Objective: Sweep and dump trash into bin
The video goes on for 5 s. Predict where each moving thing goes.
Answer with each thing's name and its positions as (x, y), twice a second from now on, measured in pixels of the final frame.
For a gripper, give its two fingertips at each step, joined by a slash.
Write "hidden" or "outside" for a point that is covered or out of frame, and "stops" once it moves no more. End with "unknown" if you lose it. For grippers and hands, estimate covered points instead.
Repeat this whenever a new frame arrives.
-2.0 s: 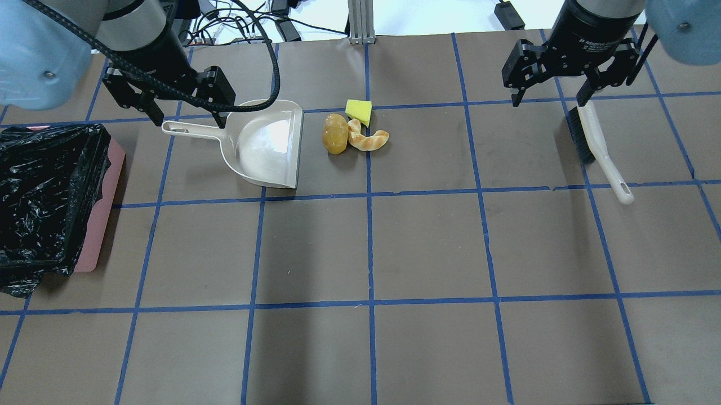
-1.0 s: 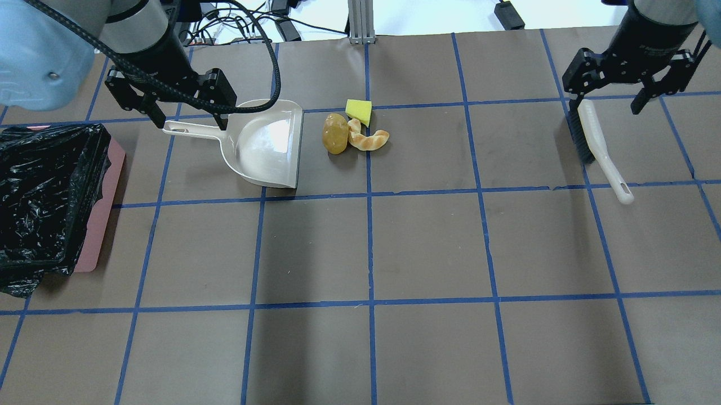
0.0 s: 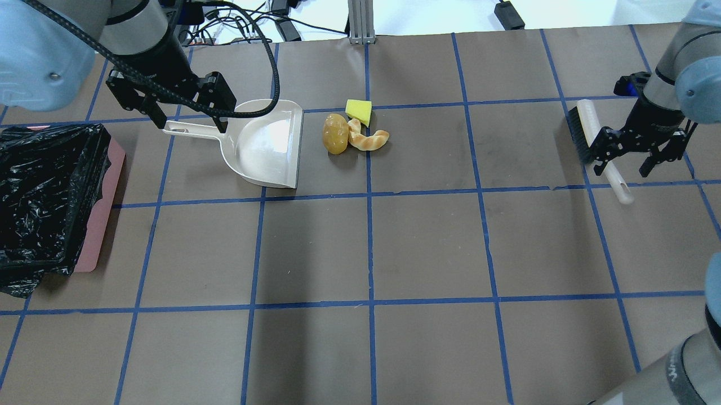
white brush with black bristles: (596, 145) (596, 145) (598, 143) (603, 138) (600, 131) (557, 129) (512, 127) (453, 128) (413, 132) (396, 140) (382, 146)
robot's left gripper: (167, 126)/(223, 129) (156, 122)/(204, 136) (163, 106)/(194, 130) (178, 99)/(191, 131) (178, 99)/(178, 134) (185, 112)/(182, 143) (191, 120)/(187, 149) (193, 123)/(189, 150) (198, 128)/(195, 148) (200, 131)/(198, 145) (200, 134)/(198, 145)
robot's right gripper: (598, 173)/(640, 175) (598, 194)/(636, 194) (609, 203)/(631, 202) (619, 197)/(632, 196) (621, 191)/(635, 190) (582, 186)/(597, 183) (533, 184)/(547, 180) (467, 176)/(480, 172) (425, 190)/(438, 187) (405, 201)/(417, 198) (398, 200)/(410, 197)

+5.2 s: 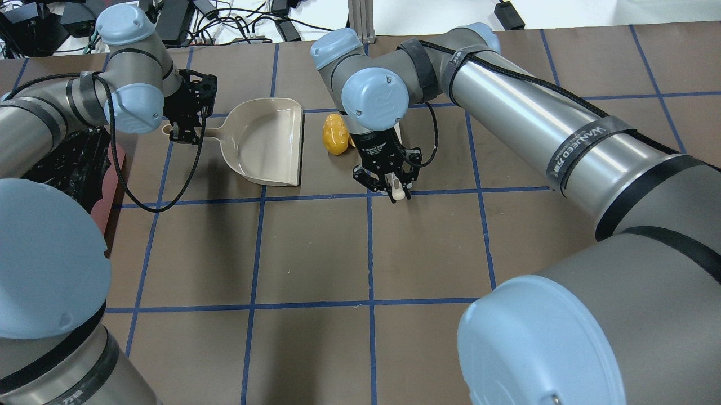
white brush with black bristles: (381, 146) (378, 144) (377, 144) (360, 148) (344, 153) (322, 161) (292, 166) (273, 160) (264, 152) (291, 145) (314, 139)
orange-brown toy potato: (336, 134) (336, 134) (335, 134) (324, 134) (312, 137) (300, 156) hidden hidden hidden hidden (269, 162)
toy croissant: (367, 137) (367, 137) hidden hidden hidden hidden hidden hidden hidden hidden (292, 129)
robot's right gripper: (397, 200)/(409, 197) (394, 199)/(406, 196) (393, 199)/(405, 196) (382, 201)/(394, 199) (357, 207)/(369, 206) (332, 216)/(344, 214) (303, 221)/(315, 221) (274, 212)/(287, 213) (258, 203)/(271, 205) (277, 196)/(290, 197) (329, 194)/(341, 194)

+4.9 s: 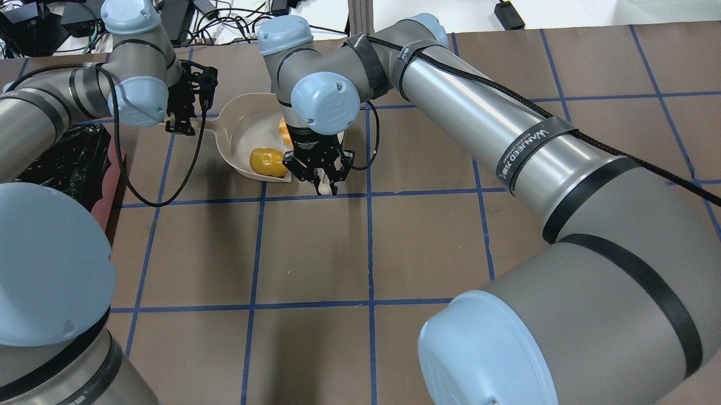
white brush with black bristles: (312, 139) (321, 139) (326, 136) (324, 136) (311, 145) (297, 152) (278, 162) (260, 162) (243, 159) (253, 148) (313, 137)
robot's right gripper: (322, 193)/(335, 193) (334, 197)/(345, 197) (337, 187)/(349, 187) (334, 189)/(346, 189) (319, 198)/(331, 198) (303, 204)/(315, 206) (283, 216)/(296, 217) (263, 216)/(275, 218) (242, 213)/(254, 215) (251, 201)/(264, 203) (308, 188)/(321, 190)

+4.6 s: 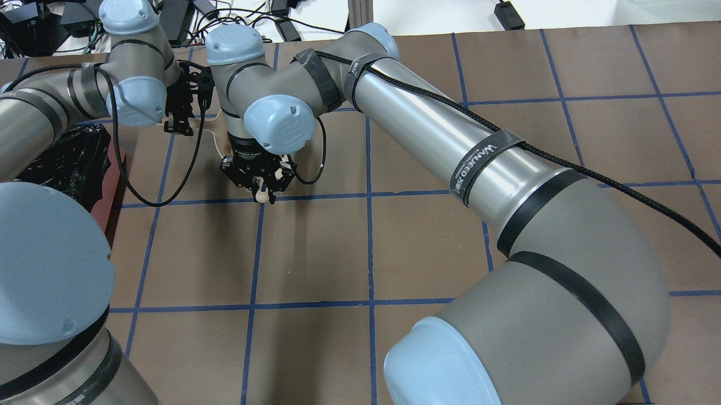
white dustpan: (246, 135) (242, 132) (227, 129) (189, 126) (139, 126) (49, 144) (11, 159) (2, 167) (2, 166) (3, 155) (3, 147)
white brush with black bristles: (256, 145) (328, 134) (401, 129) (477, 135) (544, 139) (579, 139) (589, 139) (593, 140) stops
orange-brown toy potato: hidden hidden (233, 150) (192, 149) (139, 150) (45, 173) hidden hidden hidden hidden hidden
yellow sponge: hidden hidden (250, 116) (210, 114) (161, 113) (73, 129) hidden hidden hidden (6, 176) (28, 184)
toy croissant: hidden hidden (224, 121) (184, 118) (132, 116) (40, 134) hidden hidden hidden hidden hidden
robot's left gripper: (192, 124)/(190, 136) (190, 122)/(188, 134) (177, 119)/(175, 131) (138, 117)/(136, 129) (70, 121)/(66, 135) outside outside outside outside outside outside
robot's right gripper: (260, 199)/(273, 201) (324, 186)/(337, 187) (405, 183)/(419, 186) (481, 190)/(495, 191) (554, 198)/(568, 198) (594, 197)/(609, 196) (605, 195)/(619, 194) (611, 196)/(625, 194) (611, 198)/(625, 196) (607, 190)/(640, 186) (604, 153)/(655, 149)

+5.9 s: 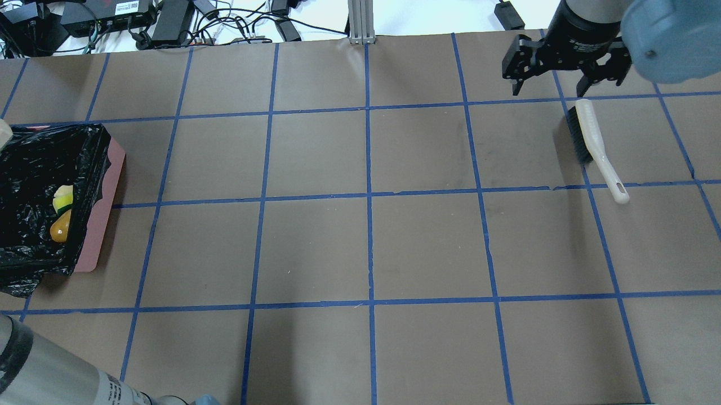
white dustpan: (2, 134) (20, 139) (107, 126) (190, 116) (241, 120) (249, 133) (248, 139) stops
robot's left gripper: outside outside (34, 101)/(29, 115) (137, 100)/(135, 113) (190, 108)/(188, 120) (196, 120)/(194, 131) (195, 124)/(192, 135) (197, 123)/(194, 137) (193, 112)/(190, 130) (193, 100)/(194, 119) (208, 94)/(215, 114)
robot's right gripper: (519, 91)/(577, 93) (485, 92)/(546, 95) (482, 98)/(544, 101) stops

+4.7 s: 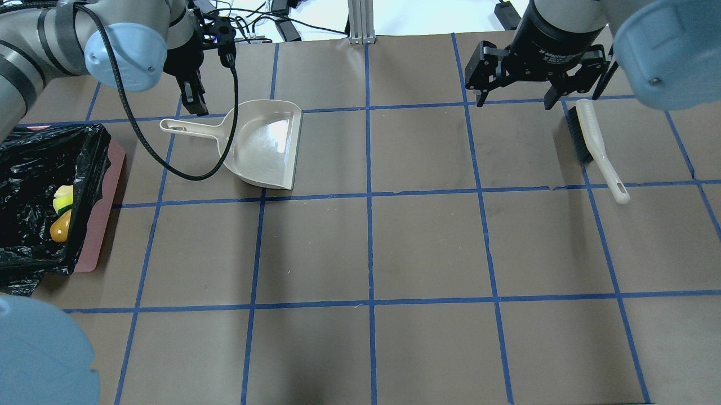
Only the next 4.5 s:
robot's left gripper: (200, 96)/(204, 116) (213, 94)/(223, 115) (211, 95)/(234, 115) (211, 92)/(251, 110) (201, 98)/(249, 108) (185, 106)/(238, 109) (177, 113)/(232, 115) (179, 113)/(234, 115) stops

